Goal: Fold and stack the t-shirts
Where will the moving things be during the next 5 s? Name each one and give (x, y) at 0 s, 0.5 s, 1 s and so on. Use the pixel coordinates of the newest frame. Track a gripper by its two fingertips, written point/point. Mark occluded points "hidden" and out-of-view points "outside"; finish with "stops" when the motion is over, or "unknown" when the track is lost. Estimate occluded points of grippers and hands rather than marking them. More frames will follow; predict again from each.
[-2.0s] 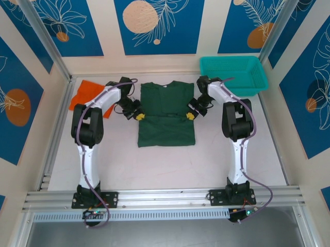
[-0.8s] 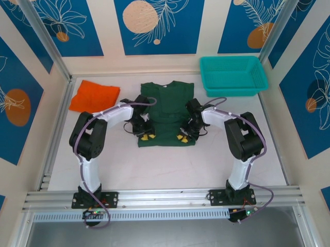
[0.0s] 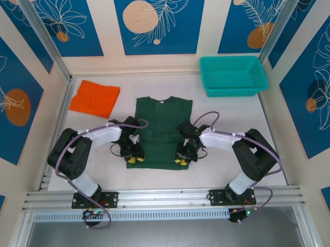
dark green t-shirt: (160, 134) (160, 134) (160, 134) (160, 134) (160, 134) (160, 134) (160, 134) (160, 134) (160, 138) (161, 144) (160, 144)
robot's left gripper: (136, 162)/(141, 160) (144, 145)/(149, 143) (143, 131)/(150, 128) (143, 128)/(151, 126) (132, 138)/(142, 135) (123, 156)/(136, 150) (125, 170)/(133, 165) (127, 169)/(132, 165) (127, 166)/(127, 166) (126, 177)/(126, 177) (129, 163)/(129, 163)
robot's right gripper: (177, 161)/(181, 163) (181, 148)/(184, 150) (184, 135)/(187, 137) (184, 131)/(187, 134) (181, 138)/(184, 140) (181, 154)/(189, 159) (182, 163)/(190, 168) (185, 166)/(187, 167) (186, 166)/(186, 166) (186, 181)/(186, 181) (190, 169)/(190, 169)

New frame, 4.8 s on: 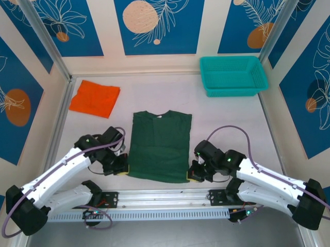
dark green t-shirt: (160, 147) (160, 139) (160, 131) (162, 126) (162, 126) (160, 134) (158, 144) (158, 147) (158, 144) stops
robot's left gripper: (126, 172)/(126, 172) (129, 148)/(129, 148) (134, 120)/(134, 120) (132, 111)/(138, 106) (132, 108)/(140, 102) (144, 142)/(151, 139) (134, 160)/(142, 157) (127, 141)/(135, 138) (137, 134)/(142, 132) (130, 131)/(139, 128) (121, 134)/(134, 128)
robot's right gripper: (188, 177)/(189, 178) (191, 151)/(192, 151) (187, 121)/(187, 121) (186, 106)/(191, 111) (176, 115)/(182, 119) (173, 140)/(177, 144) (172, 158)/(177, 161) (179, 141)/(183, 144) (179, 129)/(181, 130) (181, 125)/(185, 128) (184, 123)/(190, 128)

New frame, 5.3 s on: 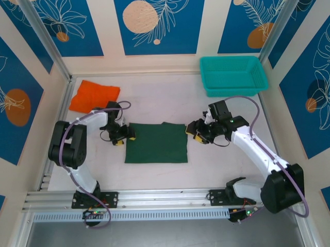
dark green t-shirt: (156, 144) (158, 142) (148, 125) (133, 107) (115, 97) (108, 94) (101, 90) (97, 97) stops
robot's left gripper: (124, 143)/(133, 139) (130, 141)/(133, 140) (133, 115)/(133, 115) (119, 89)/(119, 89) (102, 82)/(102, 82) (97, 78)/(97, 78) (94, 74)/(94, 74) (73, 80)/(86, 82) (47, 69)/(69, 64) (79, 110)/(96, 100) (73, 141)/(92, 133)
robot's right gripper: (187, 132)/(194, 137) (187, 138)/(195, 143) (184, 133)/(191, 137) (185, 131)/(193, 135) (187, 132)/(195, 136) (185, 131)/(193, 134) (182, 130)/(190, 133) (182, 130)/(190, 133) (181, 126)/(191, 129) (200, 108)/(219, 113) (216, 126)/(236, 129)

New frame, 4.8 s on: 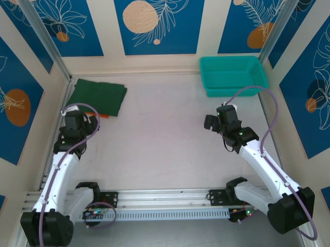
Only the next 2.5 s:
robot's left gripper: (71, 128)/(91, 120) (73, 145)/(91, 136) (84, 136)/(102, 131) (92, 118)/(110, 116) (95, 120)/(113, 120) (97, 120)/(114, 120)
robot's right gripper: (211, 119)/(231, 122) (218, 130)/(237, 133) (215, 128)/(232, 130) (209, 112)/(225, 113) (205, 121)/(221, 119) (207, 114)/(223, 112)

